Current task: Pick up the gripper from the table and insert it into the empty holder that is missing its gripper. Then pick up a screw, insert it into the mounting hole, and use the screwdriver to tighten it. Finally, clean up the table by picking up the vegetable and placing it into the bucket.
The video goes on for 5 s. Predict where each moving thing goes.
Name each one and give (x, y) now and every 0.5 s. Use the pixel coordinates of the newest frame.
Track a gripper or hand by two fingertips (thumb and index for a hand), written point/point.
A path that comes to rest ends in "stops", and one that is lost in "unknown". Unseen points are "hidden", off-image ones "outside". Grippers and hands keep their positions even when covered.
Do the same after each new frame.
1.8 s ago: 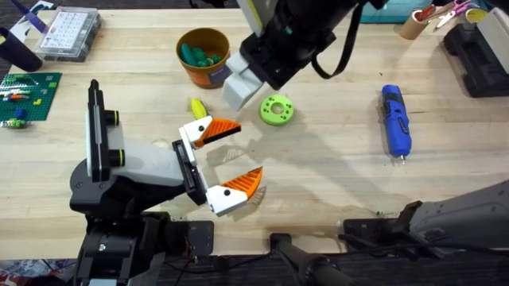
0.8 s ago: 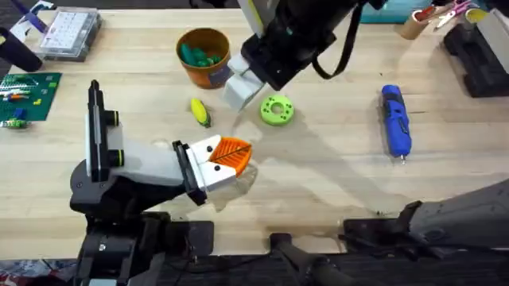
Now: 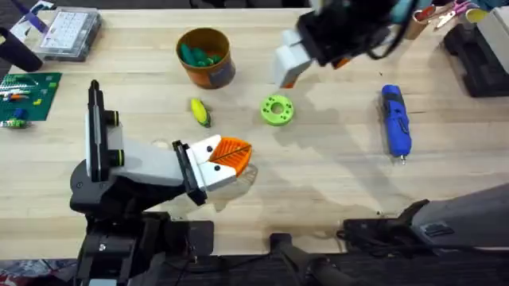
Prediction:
blue electric screwdriver: (396, 122) (396, 122) (396, 122) (396, 122) (396, 122) (396, 122) (396, 122) (398, 121) (405, 112) (414, 102) (433, 75)
robot's right gripper: (288, 85)/(332, 67) (356, 84)/(408, 75) (400, 109)/(448, 114) (406, 91)/(451, 90) (383, 98)/(419, 97) (381, 107)/(414, 107) (378, 105)/(410, 105) (377, 105)/(407, 105) (392, 104)/(392, 104) (393, 105)/(393, 105) (435, 50)/(435, 50)

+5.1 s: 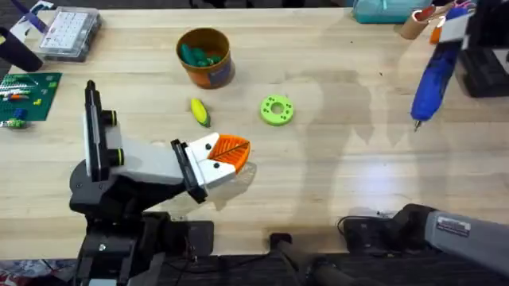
blue electric screwdriver: (440, 65) (452, 36) (453, 20) (449, 23) (449, 42) (441, 61) (422, 82) (408, 96) (402, 104) stops
robot's right gripper: (443, 38)/(443, 38) outside outside outside outside (439, 30)/(439, 30) (420, 59)/(420, 59) (405, 76)/(405, 76) (396, 87)/(396, 87) (381, 91)/(413, 88) (379, 95)/(412, 95)

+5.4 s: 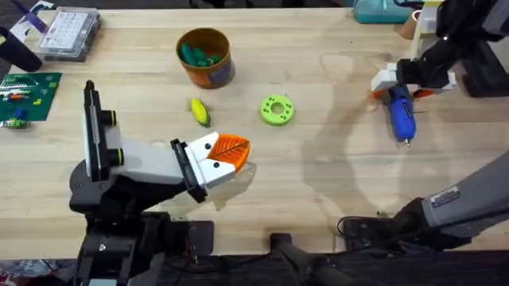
blue electric screwdriver: (400, 107) (399, 107) (398, 107) (400, 106) (417, 90) (449, 47) (462, 13) (445, 4) (389, 4) (354, 6) (339, 6)
robot's right gripper: (378, 95)/(412, 97) (379, 96)/(407, 99) (393, 97)/(393, 97) (393, 101)/(393, 101) (412, 76)/(412, 76) (448, 30)/(448, 30) outside outside outside outside outside

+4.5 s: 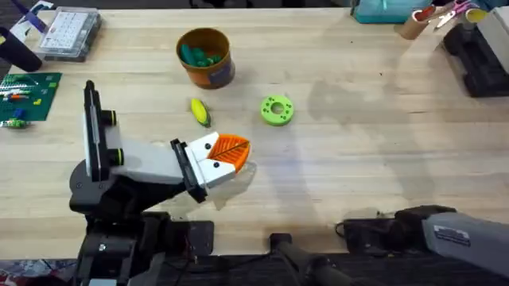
blue electric screwdriver: (354, 6) (339, 6) (297, 10) (260, 14) (209, 28) (169, 52) (161, 57) (161, 64) (161, 71) stops
robot's right gripper: outside outside outside outside outside outside (113, 27)/(113, 27) (133, 55)/(133, 55) (132, 62)/(132, 62) stops

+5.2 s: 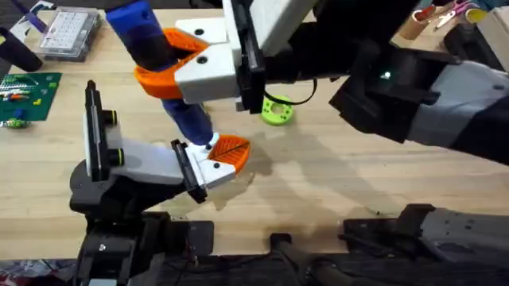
blue electric screwdriver: (164, 74) (164, 73) (167, 73) (165, 61) (169, 17) (224, 37) (284, 41) (310, 50) hidden hidden hidden
robot's right gripper: (136, 67)/(136, 67) (137, 67)/(137, 67) (140, 67)/(140, 67) (135, 52)/(135, 52) outside (208, 2)/(208, 2) (275, 30)/(275, 30) (293, 52)/(294, 49) (292, 62)/(295, 28) stops

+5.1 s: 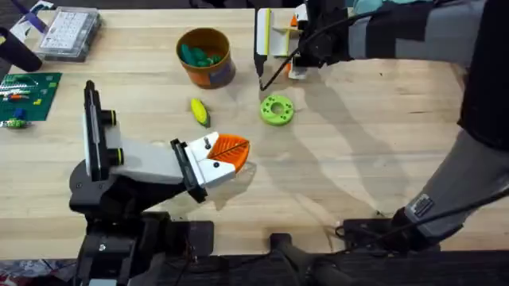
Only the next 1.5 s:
small black screw: (208, 144) (208, 144) (200, 133) hidden
human hand: outside outside (197, 276)/(202, 261) (178, 122)/(184, 112)

